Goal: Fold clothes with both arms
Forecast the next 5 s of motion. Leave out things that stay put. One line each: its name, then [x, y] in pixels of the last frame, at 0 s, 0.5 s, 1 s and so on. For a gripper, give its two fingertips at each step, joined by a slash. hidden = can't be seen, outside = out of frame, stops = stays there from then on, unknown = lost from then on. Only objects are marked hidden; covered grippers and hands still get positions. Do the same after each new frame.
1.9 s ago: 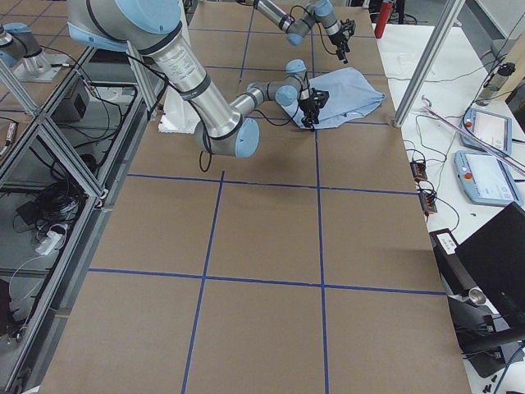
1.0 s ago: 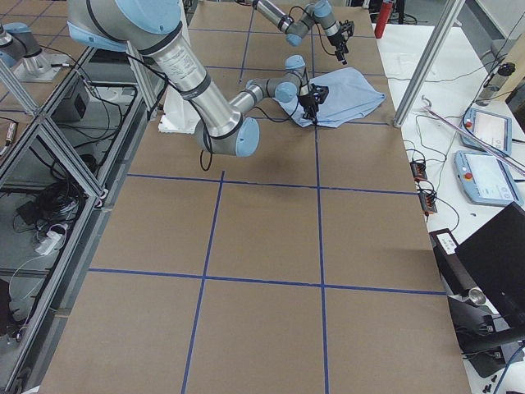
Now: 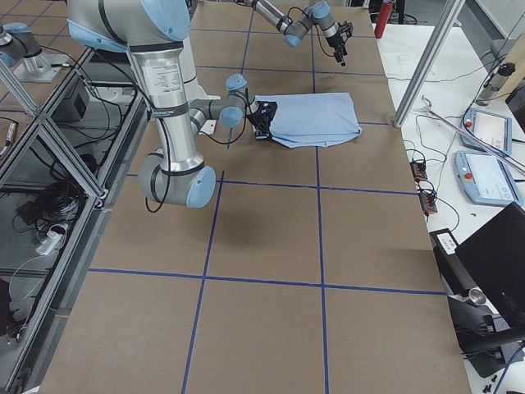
light blue shirt: [309, 119] [304, 121] [299, 123] stops
robot's right gripper: [272, 137]/[272, 137] [260, 136]/[259, 140] [264, 121]/[262, 136] [255, 119]/[256, 132] [255, 128]/[256, 131] [255, 129]/[256, 132] [256, 130]/[256, 132] [259, 132]/[259, 132] [257, 142]/[257, 142] [253, 145]/[253, 146] [260, 128]/[258, 141]

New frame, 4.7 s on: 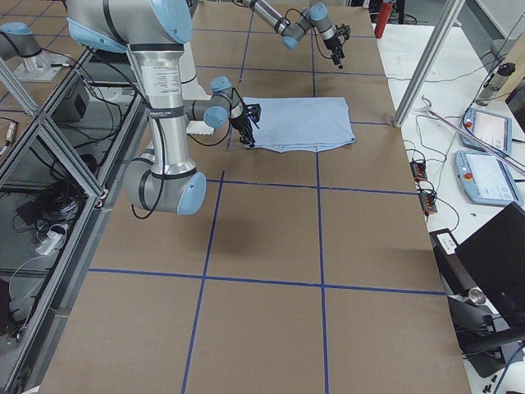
robot's left gripper: [343, 59]/[341, 69] [339, 60]/[338, 68] [305, 69]/[306, 73] [265, 83]/[268, 85] [253, 93]/[256, 95] [247, 98]/[250, 100] [245, 99]/[248, 101] stops
robot's right gripper: [254, 142]/[254, 146] [263, 121]/[260, 137] [271, 113]/[265, 131] [275, 115]/[268, 133] [275, 117]/[268, 135] [275, 118]/[268, 136] [276, 119]/[268, 137] [276, 120]/[268, 137] [276, 123]/[268, 141] [275, 129]/[266, 145] [268, 135]/[259, 149]

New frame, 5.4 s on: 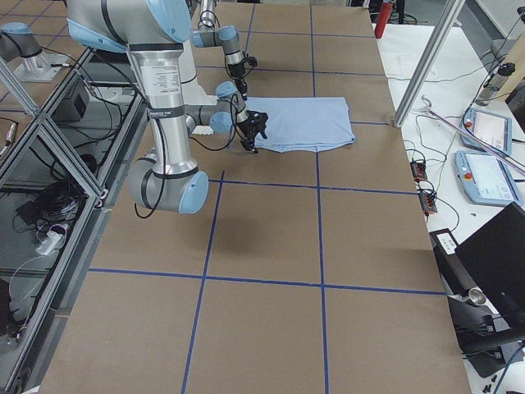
light blue shirt: [299, 124] [299, 124] [299, 124] [299, 124] [299, 124] [299, 124] [295, 122] [287, 119] [279, 115] [278, 114] [284, 116]
robot's left gripper: [245, 101]/[245, 101] [245, 101]/[245, 101] [245, 101]/[245, 101] [245, 101]/[245, 101] [245, 101]/[245, 101] [245, 101]/[245, 101] [245, 101]/[245, 101] [243, 94]/[243, 94] [236, 68]/[236, 68] [243, 62]/[243, 62] [270, 65]/[270, 66]
robot's right gripper: [265, 140]/[257, 153] [265, 143]/[258, 154] [268, 140]/[262, 150] [269, 141]/[263, 151] [269, 141]/[264, 150] [269, 141]/[265, 148] [268, 143]/[268, 144] [269, 134]/[269, 134] [253, 114]/[253, 115] [254, 112]/[253, 112] [274, 112]/[274, 112]

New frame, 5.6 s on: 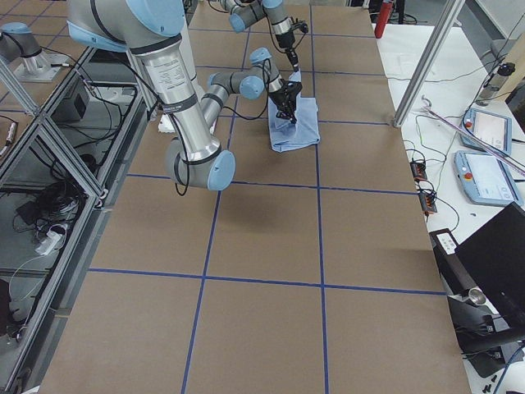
robot's left gripper: [300, 73]/[300, 73] [316, 86]/[316, 86] [318, 93]/[318, 93] [316, 87]/[317, 92] [313, 79]/[313, 87] stops
robot's right gripper: [297, 124]/[296, 125] [305, 133]/[305, 134] [307, 134]/[306, 136] [311, 121]/[306, 132] [300, 110]/[296, 123] [296, 113]/[294, 124] [294, 118]/[293, 128] [300, 124]/[303, 131] [326, 134]/[331, 140] [343, 125]/[349, 133] [329, 114]/[331, 125]

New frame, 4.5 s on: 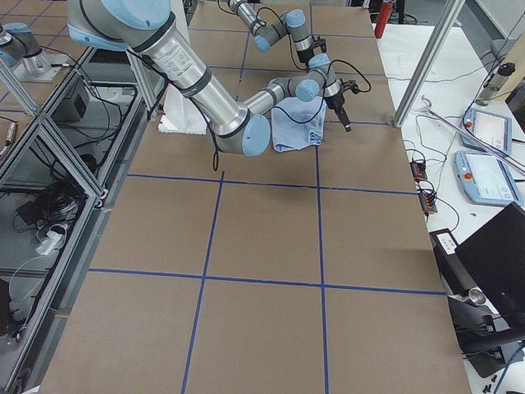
robot's left gripper: [313, 78]/[314, 86] [313, 78]/[314, 86] [313, 78]/[314, 86] [313, 78]/[314, 86] [313, 78]/[314, 86] [312, 78]/[313, 86] [312, 78]/[313, 86] [311, 79]/[312, 86] [311, 75]/[312, 83] [315, 38]/[312, 47] outside/[311, 8]
robot's right gripper: [343, 123]/[348, 132] [327, 115]/[330, 125] [320, 126]/[321, 134] [320, 134]/[320, 136] [325, 137]/[325, 137] [332, 141]/[332, 141] [334, 144]/[334, 144] [335, 130]/[336, 137] [327, 118]/[329, 130] [340, 147]/[347, 162] [335, 201]/[344, 223]

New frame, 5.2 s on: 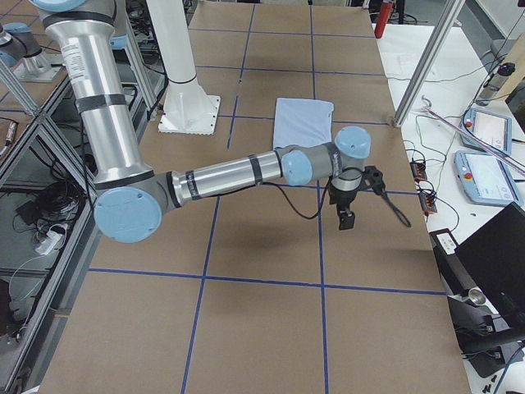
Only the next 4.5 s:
robot's left gripper: outside/[305, 0] outside/[292, 1] outside/[283, 3] outside/[285, 4] outside/[284, 5] outside outside stops
robot's right gripper: [313, 227]/[319, 252] [270, 254]/[269, 282] [255, 250]/[254, 278] [259, 244]/[259, 272] [259, 244]/[259, 272] [259, 245]/[260, 272] [260, 244]/[260, 271] [263, 240]/[265, 267] stops

